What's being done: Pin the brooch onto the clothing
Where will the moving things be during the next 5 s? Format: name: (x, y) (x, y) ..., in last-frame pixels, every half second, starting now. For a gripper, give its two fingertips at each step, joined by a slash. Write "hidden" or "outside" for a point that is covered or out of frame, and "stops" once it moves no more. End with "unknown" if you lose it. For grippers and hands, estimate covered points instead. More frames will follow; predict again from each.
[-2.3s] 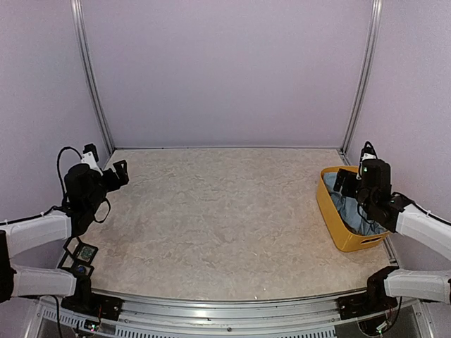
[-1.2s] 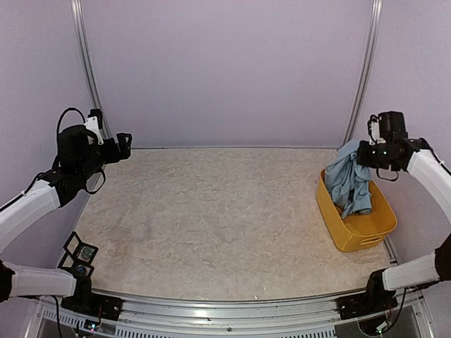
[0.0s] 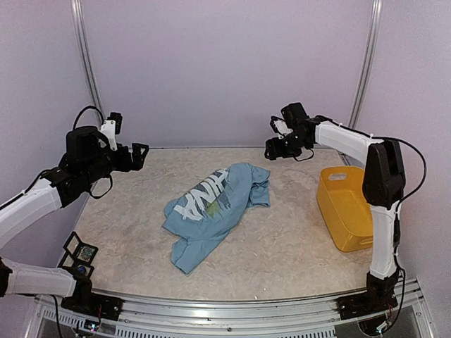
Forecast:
light blue T-shirt: (214, 209) (214, 209) (215, 206) (226, 191) (254, 191) (254, 189) (257, 173) (263, 161) (246, 150) (235, 115) (230, 158)
robot's left gripper: (122, 146)/(147, 148) (123, 167)/(144, 162) (121, 166)/(140, 159) (132, 160)/(150, 157) (210, 197)/(224, 216) (193, 217)/(205, 228) (193, 176)/(194, 176) (130, 79)/(130, 79) (146, 78)/(146, 78) (141, 82)/(141, 82) (148, 191)/(148, 191)
robot's right gripper: (265, 155)/(282, 153) (191, 235)/(199, 215) (189, 265)/(189, 257) (229, 159)/(230, 159) (284, 149)/(285, 149) (286, 150)/(286, 150) (301, 104)/(302, 104) (365, 51)/(365, 50) (289, 73)/(289, 73) (296, 52)/(296, 52) (244, 195)/(245, 194)

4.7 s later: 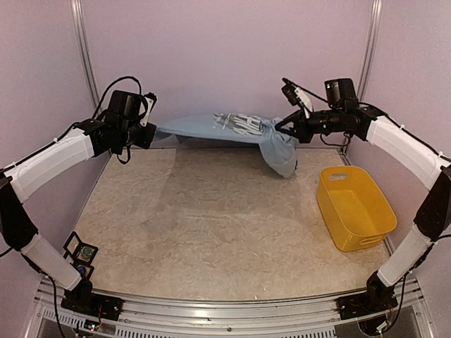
light blue T-shirt: (236, 135) (226, 173) (224, 181) (224, 180) (224, 180) (224, 180) (224, 180) (226, 185) (236, 195) (237, 204) (234, 210)
robot's left gripper: (145, 131)/(145, 131) (149, 194)/(149, 194) (147, 191)/(147, 191) (149, 194)/(150, 194) (152, 200)/(152, 200) (153, 200)/(153, 200) (153, 199)/(153, 200) (148, 201)/(148, 201) (142, 206)/(143, 206) (142, 213)/(142, 213) (131, 198)/(148, 197)
robot's right gripper: (276, 127)/(276, 127) (223, 185)/(224, 182) (232, 166)/(240, 160) (215, 194)/(218, 190) (201, 198)/(205, 193) (207, 196)/(212, 191) (210, 193)/(210, 193) (238, 191)/(238, 191) (290, 263)/(290, 263) (309, 283)/(309, 283) (289, 248)/(298, 244)

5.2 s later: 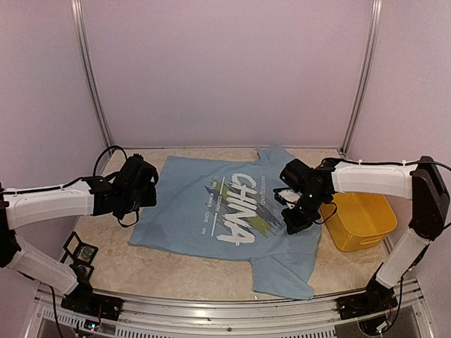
light blue T-shirt: (233, 213) (233, 212) (231, 223) (230, 224) (229, 223) stops
robot's left gripper: (141, 192)/(150, 191) (151, 223)/(158, 223) (147, 244)/(155, 243) (154, 187)/(161, 186) (158, 182)/(165, 181) (150, 172)/(163, 170) (120, 176)/(137, 169) (102, 192)/(117, 178) (85, 214)/(102, 199) (72, 215)/(95, 203) (57, 220)/(76, 203)
robot's right gripper: (289, 232)/(291, 231) (281, 216)/(281, 216) (284, 229)/(286, 228) (298, 250)/(298, 249) (303, 264)/(304, 264) (277, 218)/(286, 214) (261, 180)/(283, 172) (275, 152)/(294, 150) (273, 158)/(290, 156) (284, 155)/(299, 149) (275, 158)/(289, 156)

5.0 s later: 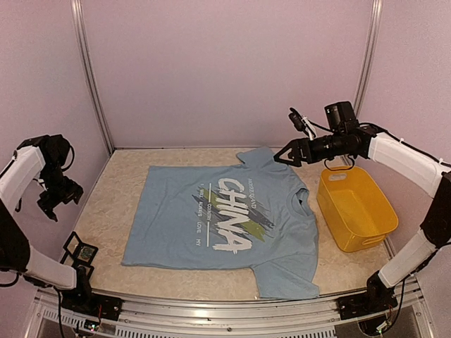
black hinged brooch case: (80, 249) (80, 249) (80, 249) (80, 249) (80, 249) (78, 248) (78, 248) (79, 249) (78, 251) (73, 254) (73, 245)
robot's left gripper: (57, 220)/(76, 203) (65, 235)/(66, 209) (76, 245)/(73, 222) (72, 249)/(69, 228) (69, 245)/(67, 231) (69, 241)/(69, 231) (71, 239)/(71, 228) (74, 241)/(74, 231) (73, 246)/(72, 235) (70, 246)/(70, 239) (73, 240)/(73, 237)
robot's right gripper: (275, 158)/(289, 156) (276, 165)/(291, 165) (276, 166)/(290, 166) (276, 176)/(291, 177) (277, 178)/(291, 179) (276, 176)/(291, 178) (274, 173)/(289, 174) (276, 169)/(291, 171) stops

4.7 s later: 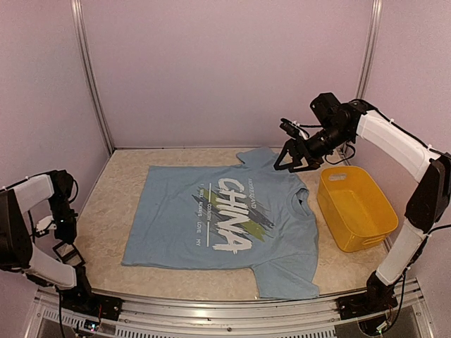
black hinged brooch case: (69, 254) (76, 238) (115, 211) (127, 209) stops
robot's left gripper: (71, 243)/(71, 239) (78, 227)/(78, 225) (120, 196)/(121, 194) (131, 200)/(141, 188) (86, 182)/(102, 160) (50, 240)/(63, 216) (49, 252)/(49, 226) (41, 264)/(44, 241) (54, 271)/(53, 250) (59, 276)/(58, 255) (59, 274)/(57, 255)
robot's right gripper: (276, 167)/(290, 170) (277, 165)/(291, 168) (276, 164)/(290, 167) (277, 162)/(291, 165) (276, 149)/(290, 152) (270, 135)/(284, 137) (269, 137)/(283, 139) (271, 139)/(283, 141) (273, 139)/(286, 141) stops

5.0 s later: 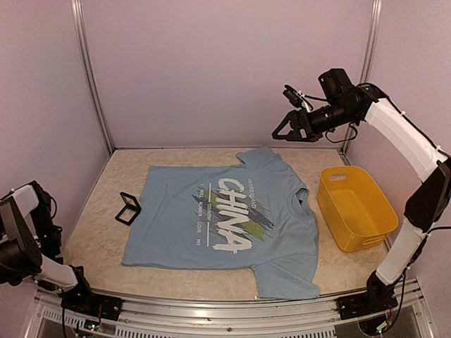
robot's left gripper: (59, 274)/(57, 255) (56, 275)/(54, 258) (58, 274)/(56, 262) (58, 272)/(57, 262) (59, 267)/(58, 258) (59, 265)/(59, 257) (60, 265)/(60, 259) (56, 256)/(55, 244) (53, 269)/(45, 248) (55, 274)/(47, 257) (57, 276)/(49, 263)

